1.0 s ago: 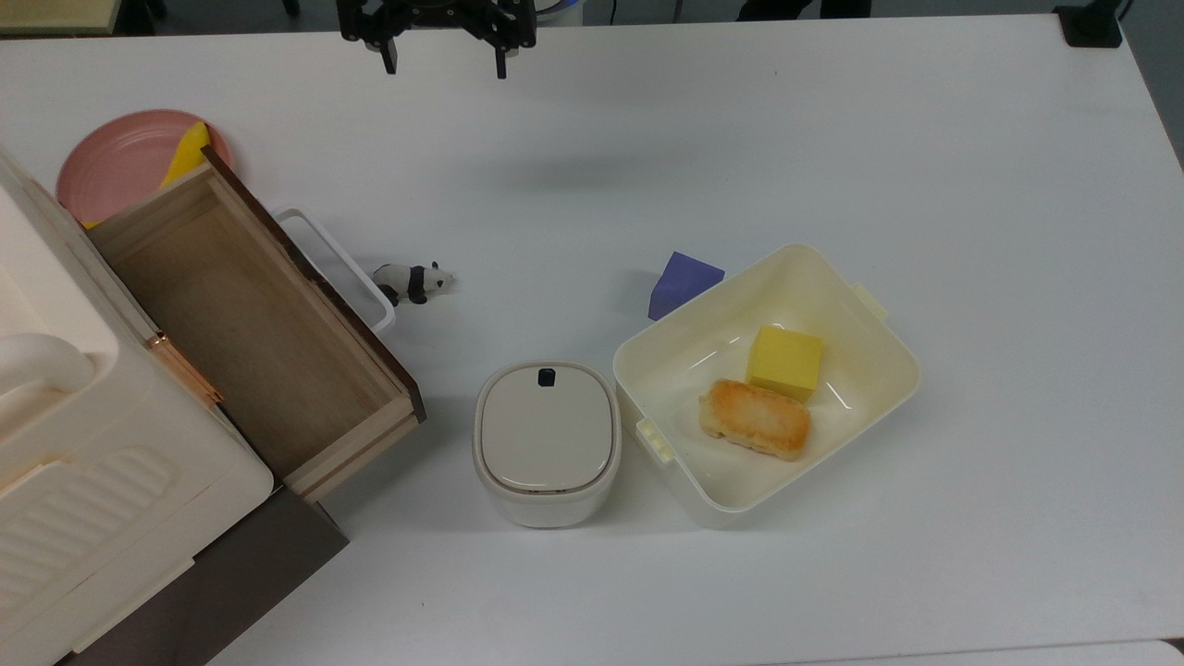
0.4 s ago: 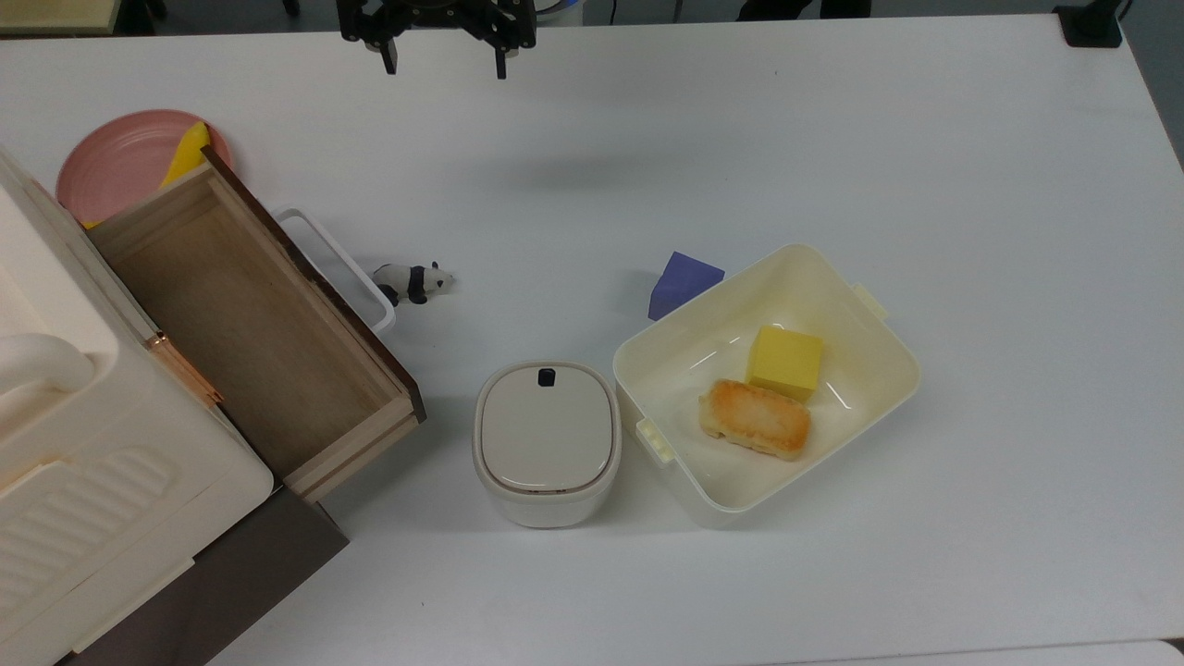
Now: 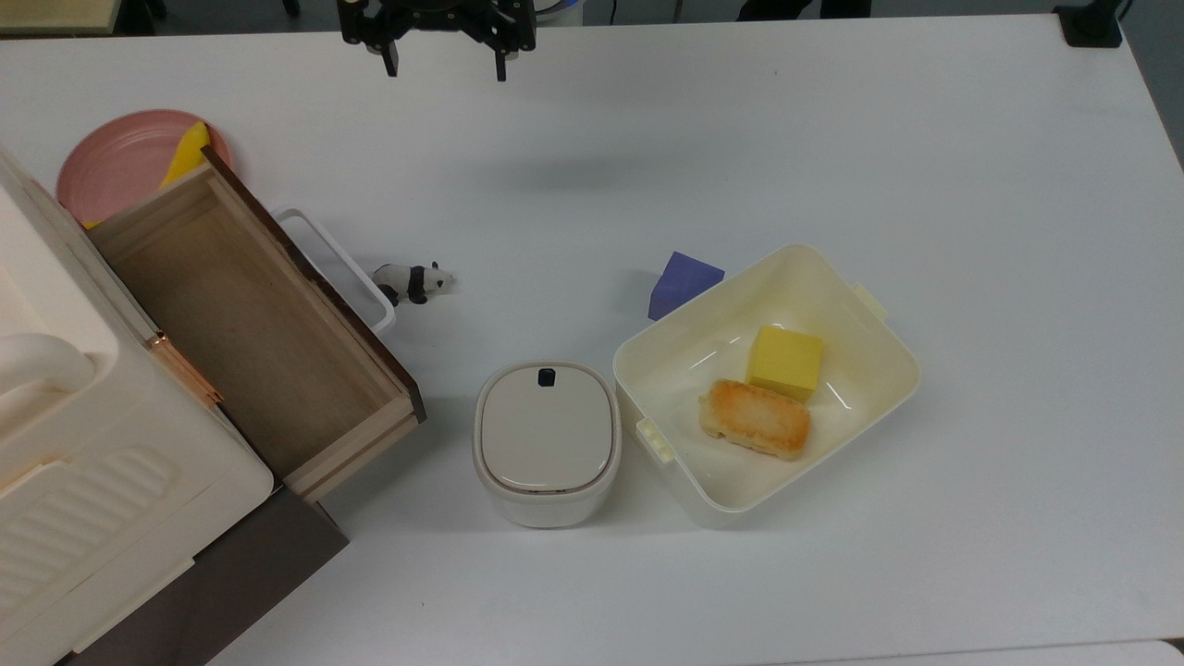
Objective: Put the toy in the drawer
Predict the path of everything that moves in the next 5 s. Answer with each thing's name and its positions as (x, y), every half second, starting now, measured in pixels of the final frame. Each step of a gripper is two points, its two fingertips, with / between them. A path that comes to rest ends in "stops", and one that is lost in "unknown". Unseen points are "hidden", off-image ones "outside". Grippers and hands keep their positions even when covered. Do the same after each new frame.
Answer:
panda toy: (411, 283) (411, 283) (411, 283) (411, 283) (410, 284) (408, 284) (403, 279) (477, 217) (418, 188) (278, 231) (240, 249)
gripper: (398, 68)/(496, 72) (413, 111)/(504, 109) (380, 205)/(449, 178) (402, 279)/(447, 247) (402, 298)/(434, 264) (421, 306)/(442, 272) (424, 301)/(432, 284) (496, 257)/(504, 240) (459, 205)/(475, 188) (245, 258)/(274, 249) (238, 304)/(287, 290)

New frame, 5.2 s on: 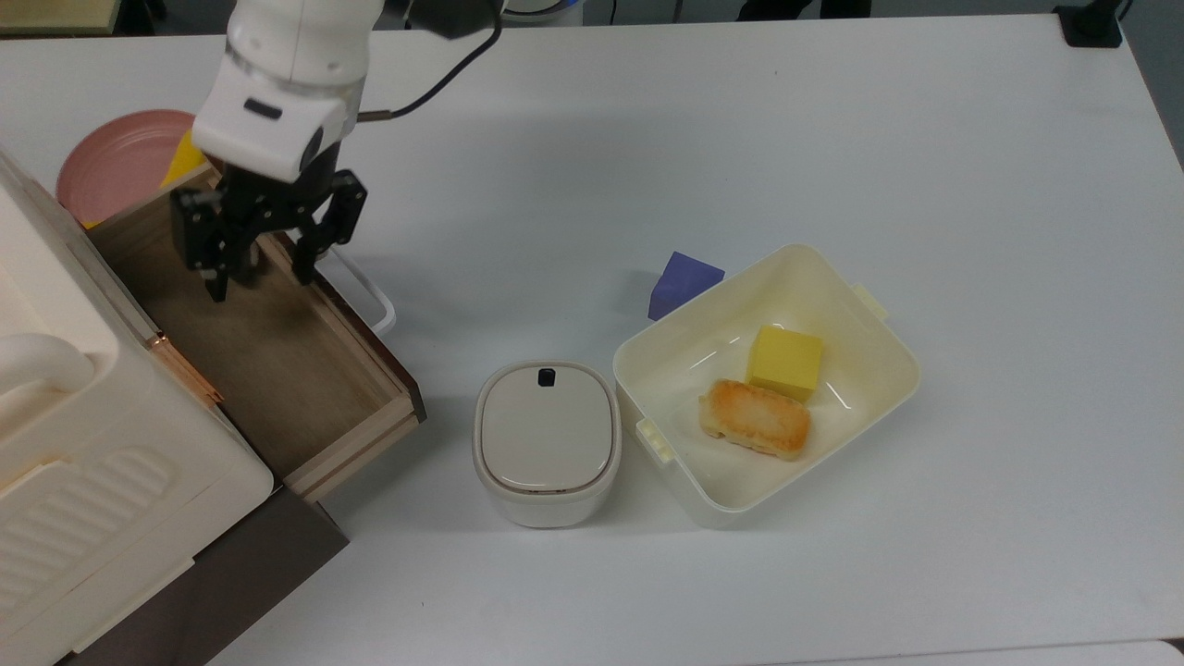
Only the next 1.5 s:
gripper: (221, 291)/(298, 277) (376, 207)/(473, 196) (473, 77)/(573, 90) (475, 87)/(571, 100)

